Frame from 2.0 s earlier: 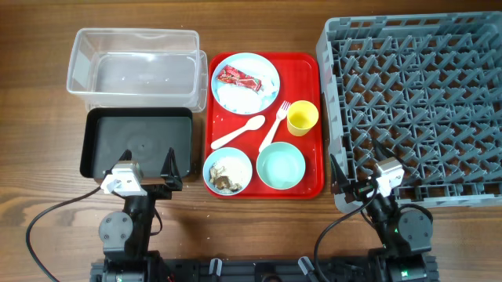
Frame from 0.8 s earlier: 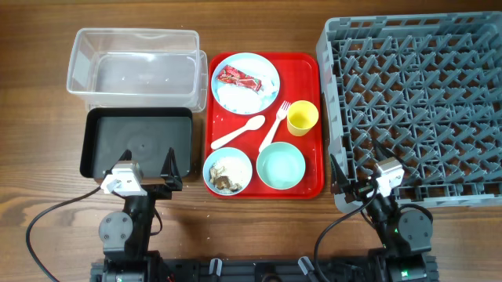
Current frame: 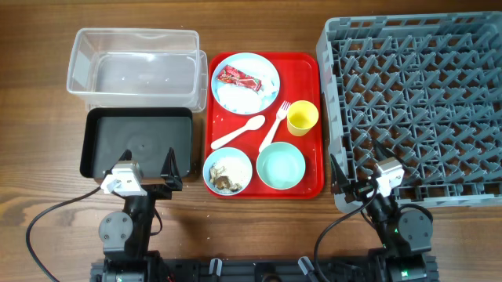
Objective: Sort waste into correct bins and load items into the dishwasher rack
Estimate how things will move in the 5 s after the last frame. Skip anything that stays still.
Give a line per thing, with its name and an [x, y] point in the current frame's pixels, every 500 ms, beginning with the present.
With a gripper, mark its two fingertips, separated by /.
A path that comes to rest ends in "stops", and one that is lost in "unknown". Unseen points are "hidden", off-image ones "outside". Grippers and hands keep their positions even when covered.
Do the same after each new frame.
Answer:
robot's left gripper: [130, 151]/[170, 149] [130, 151]/[170, 149] [130, 150]/[170, 149] [120, 137]/[164, 138] [141, 87]/[185, 91] [209, 55]/[246, 69] [245, 65]/[272, 87] [244, 74]/[269, 95] [246, 83]/[262, 97] [251, 87]/[256, 91] [252, 80]/[252, 80]
robot's right gripper: [331, 155]/[371, 140] [333, 153]/[374, 138] [334, 152]/[374, 136] [332, 141]/[374, 122] [329, 112]/[370, 94] [331, 113]/[373, 97] [328, 123]/[367, 110] [324, 124]/[362, 112] stops

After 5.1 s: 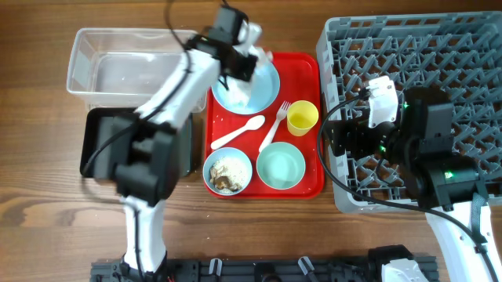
crumpled white napkin: [243, 80] [194, 47] [164, 67] [169, 75] hidden [169, 75] [169, 75] [169, 75] [169, 75] [169, 75] hidden
yellow cup: [302, 118] [302, 118] [302, 118] [302, 118] [302, 118] [302, 117] [299, 115] [289, 105] [263, 80] [267, 76] [277, 81]
robot's left gripper: [247, 66]/[247, 66] [184, 30]/[184, 30] [141, 66]/[170, 63] [167, 58]/[202, 57] [248, 81]/[281, 83] [279, 105]/[302, 107] [286, 114]/[291, 114] [281, 110]/[281, 110] [258, 88]/[258, 88] [266, 84]/[266, 84] [275, 91]/[275, 91]
robot's right gripper: [324, 124]/[362, 112] [324, 124]/[362, 112] [324, 124]/[362, 112] [324, 124]/[362, 112] [324, 121]/[362, 111] [324, 121]/[363, 111] [324, 121]/[362, 111] [325, 116]/[363, 109] [293, 94]/[315, 82] [284, 95]/[297, 81] [283, 90]/[293, 77]

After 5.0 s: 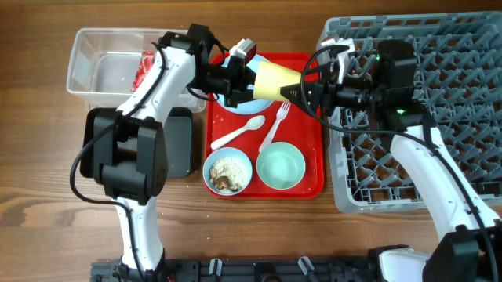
yellow cup: [277, 81] [287, 80] [296, 79] [354, 103] [382, 150] [372, 153] [361, 156] stops
robot's left gripper: [275, 91]/[275, 91] [275, 94]/[276, 87] [274, 95]/[275, 85] [264, 105]/[271, 99] [232, 109]/[247, 109] [227, 109]/[248, 109] [217, 87]/[246, 87] [206, 105]/[246, 99] [240, 143]/[267, 135] [239, 146]/[262, 136] [234, 152]/[259, 141]
robot's right gripper: [283, 90]/[293, 77] [283, 91]/[289, 81] [311, 84]/[318, 80] [363, 107]/[381, 113] [379, 142]/[404, 151] [363, 144]/[394, 154] [359, 128]/[393, 138] [364, 104]/[399, 113] stops

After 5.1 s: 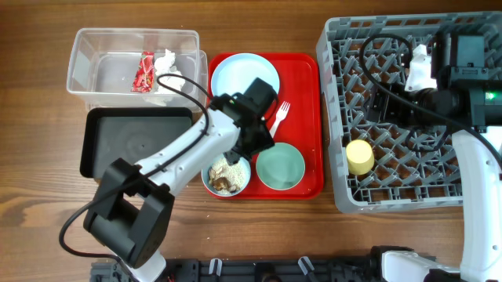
light blue bowl: [226, 172] [227, 169] [225, 165] [234, 154] [184, 134] [154, 132] [150, 128] [146, 123] [161, 122] [177, 120] [194, 120]
rice and food scraps: [227, 175] [227, 173] [226, 169] [235, 158] [182, 138] [144, 140] [140, 147] [136, 154] stops
robot's left gripper: [239, 157]/[263, 146] [243, 152]/[249, 149] [245, 155]/[245, 155] [251, 144]/[251, 144] [194, 121]/[194, 121] [152, 120]/[152, 120] [140, 121]/[140, 121] [132, 111]/[132, 111] [130, 108]/[130, 108] [134, 111]/[134, 111] [200, 113]/[200, 113]

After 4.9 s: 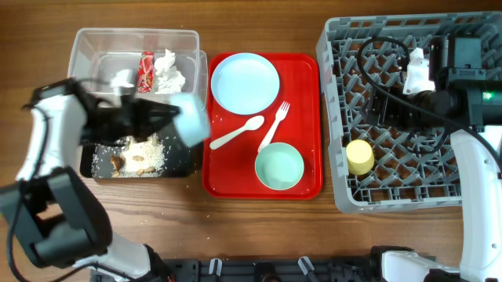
light blue bowl: [189, 119] [216, 125] [235, 137] [237, 144] [237, 144] [237, 143] [238, 143] [236, 146] [237, 146] [235, 140] [247, 116]
robot's left gripper: [181, 110]/[181, 110] [247, 120]/[247, 120] [251, 135]/[251, 135] [243, 139]/[258, 143] [199, 110]/[227, 105] [154, 108]/[184, 95] [115, 113]/[142, 92] stops
robot's right gripper: [362, 110]/[397, 118] [361, 111]/[397, 118] [361, 111]/[397, 118] [360, 107]/[395, 115] [288, 100]/[318, 97] [250, 124]/[270, 118] [254, 126]/[268, 120] [247, 130]/[262, 122] [248, 130]/[258, 124] [252, 128]/[252, 128] [258, 111]/[258, 111]

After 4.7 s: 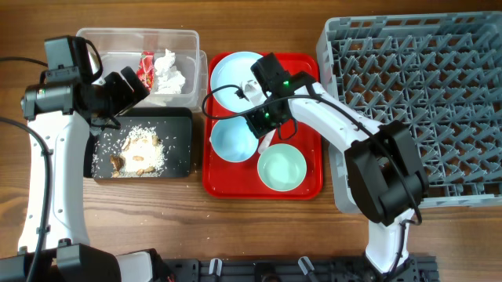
light blue bowl: [235, 139] [256, 101] [298, 74] [308, 71] [316, 67] hidden hidden hidden [374, 27] [357, 39] [347, 47]
robot's right gripper: [252, 129]/[252, 129] [280, 91]/[280, 91] [325, 73]/[326, 73] [338, 70]/[338, 70] [347, 69]/[347, 69] [395, 37]/[395, 38] [391, 21]/[391, 21] [390, 29]/[390, 29] [381, 29]/[381, 29] [352, 34]/[361, 30] [318, 53]/[336, 43]

